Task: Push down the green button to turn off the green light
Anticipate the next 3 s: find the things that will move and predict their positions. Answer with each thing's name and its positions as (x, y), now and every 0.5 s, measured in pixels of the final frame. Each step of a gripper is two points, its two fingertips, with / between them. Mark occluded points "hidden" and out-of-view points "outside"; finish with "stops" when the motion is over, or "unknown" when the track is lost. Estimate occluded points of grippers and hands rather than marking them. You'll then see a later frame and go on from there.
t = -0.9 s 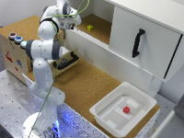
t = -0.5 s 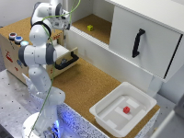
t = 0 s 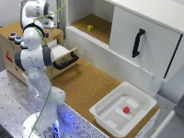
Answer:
gripper: (49, 32)/(38, 32) (33, 35)/(22, 35) (27, 35)/(19, 35) (24, 36)/(23, 36) (25, 37)/(25, 37) (27, 33)/(27, 33) (40, 33)/(31, 33)

